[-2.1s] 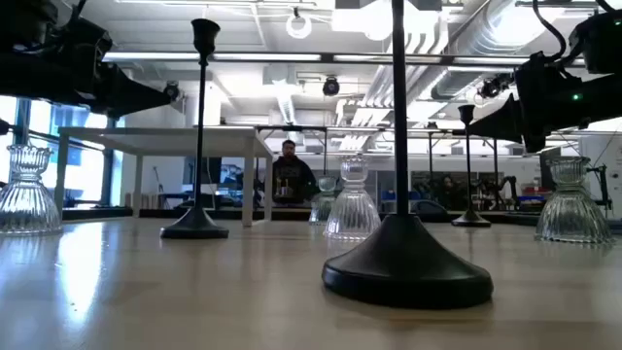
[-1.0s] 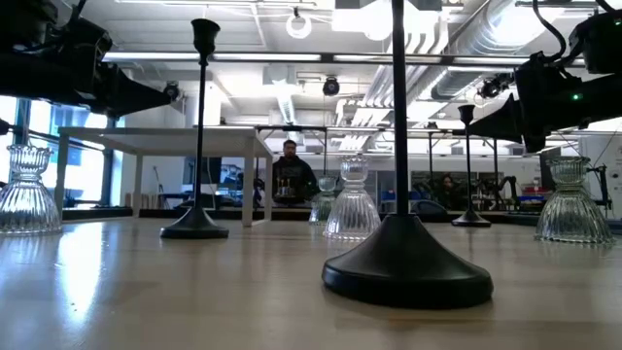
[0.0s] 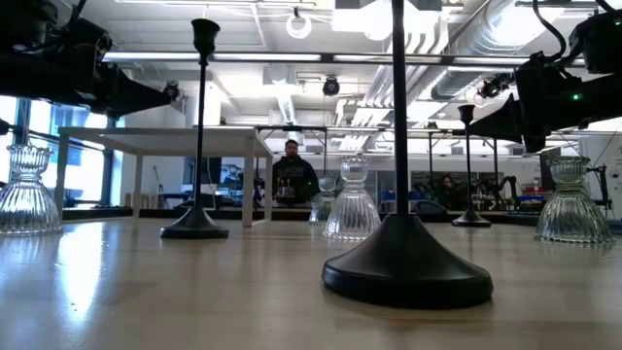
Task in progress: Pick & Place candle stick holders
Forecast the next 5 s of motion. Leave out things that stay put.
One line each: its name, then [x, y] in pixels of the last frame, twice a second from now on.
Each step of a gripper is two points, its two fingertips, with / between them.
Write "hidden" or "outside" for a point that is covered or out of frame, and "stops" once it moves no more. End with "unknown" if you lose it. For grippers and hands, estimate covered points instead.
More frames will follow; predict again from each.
short black candlestick holder: [469, 169] [469, 169] [469, 169] [469, 169] [469, 169] [469, 169] [469, 169] [469, 169] [466, 167] [449, 156] [400, 130]
robot's right gripper: [468, 132]/[468, 132] [468, 132]/[468, 132] [464, 105]/[464, 105] [461, 84]/[461, 84] [453, 69]/[453, 69] [463, 119]/[463, 119] [478, 145]/[479, 146] [465, 138]/[478, 142] [453, 137]/[463, 140] [443, 122]/[445, 123] [403, 67]/[403, 68]

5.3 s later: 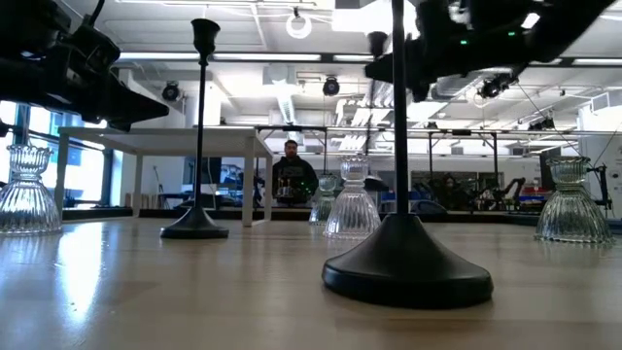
short black candlestick holder: [370, 115] [311, 134] [264, 145] [268, 125] [271, 142] [267, 150] stops
robot's left gripper: [168, 111]/[167, 111] [167, 110]/[166, 110] [167, 109]/[167, 108] [175, 95]/[175, 95] [196, 103]/[196, 103] [196, 107]/[196, 107] [199, 104]/[199, 104] [218, 92]/[218, 91] [266, 108]/[268, 96] [270, 106]/[274, 94] [274, 93]/[277, 81]
robot's right gripper: [360, 72]/[360, 73] [284, 81]/[284, 82] [253, 100]/[254, 101] [256, 85]/[262, 96] [260, 89]/[264, 96] [258, 104]/[260, 107] [266, 85]/[273, 96] [323, 70]/[325, 75] [367, 78]/[368, 80] [368, 71]/[368, 71] [368, 70]/[368, 71]

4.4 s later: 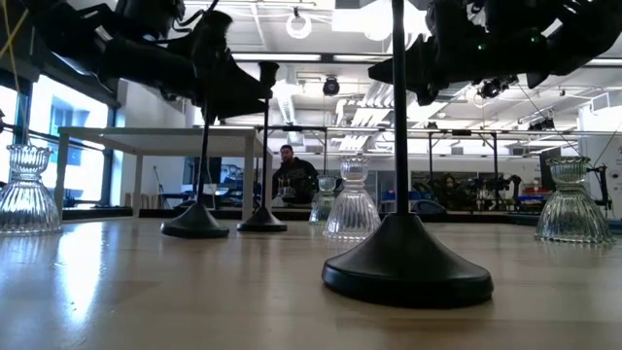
short black candlestick holder: [265, 151] [265, 151] [265, 151] [266, 148] [267, 123] [268, 70] [255, 38] [194, 85] [179, 97] stops
robot's left gripper: [270, 107]/[274, 95] [273, 94]/[277, 81] [274, 92]/[277, 80] [280, 93]/[282, 86] [282, 79]/[282, 76] [300, 17]/[300, 13] outside [210, 46]/[213, 46] [187, 69]/[190, 68] stops

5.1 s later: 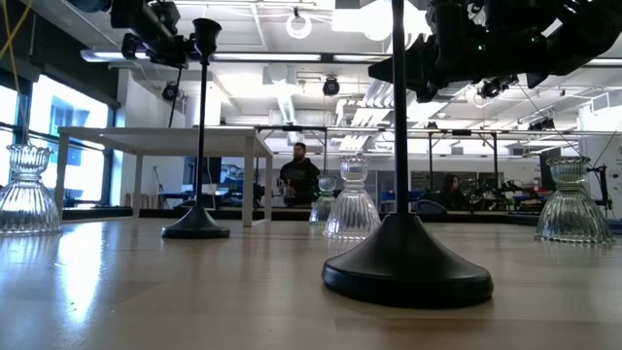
short black candlestick holder: [175, 98] [168, 97] [168, 97] [165, 96] [164, 95] [165, 95] [166, 95] [166, 95] [163, 95] stops
robot's left gripper: [183, 64]/[186, 65] [177, 68]/[181, 68] [176, 68]/[181, 69] [175, 67]/[188, 69] [175, 62]/[192, 64] [177, 52]/[193, 53] [179, 47]/[195, 48] [180, 42]/[196, 44] [180, 37]/[196, 40] outside [204, 26]/[204, 26]

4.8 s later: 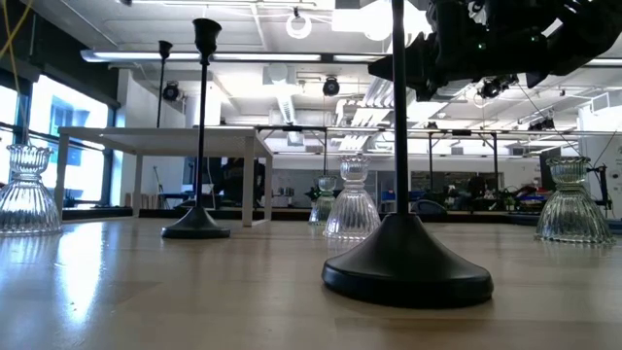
robot's left gripper: outside [202, 52]/[202, 52] [180, 69]/[180, 69] [176, 66]/[176, 66] [175, 68]/[175, 68] [175, 73]/[175, 73] [175, 72]/[175, 72] [174, 75]/[174, 75] [174, 80]/[173, 80] stops
robot's right gripper: [367, 70]/[367, 70] [367, 74]/[367, 74] [362, 96]/[362, 96] [351, 148]/[359, 152] [370, 126]/[373, 132] [509, 96]/[506, 99] outside outside outside outside outside

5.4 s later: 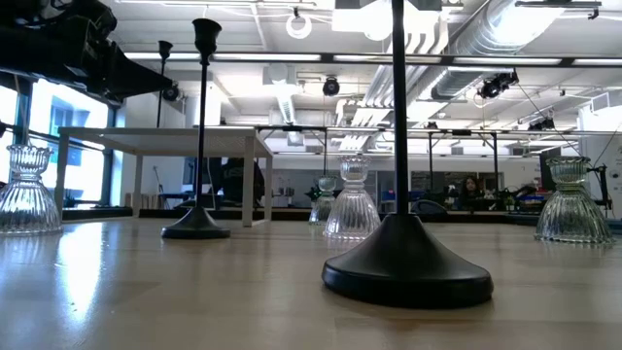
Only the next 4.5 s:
ribbed glass candle holder: hidden hidden hidden hidden hidden hidden hidden [297, 50] [253, 128] [217, 192]
robot's right gripper: outside outside outside outside outside outside outside/[505, 11] [315, 16]/[308, 38] [264, 142]/[254, 149] [225, 161]/[218, 166]

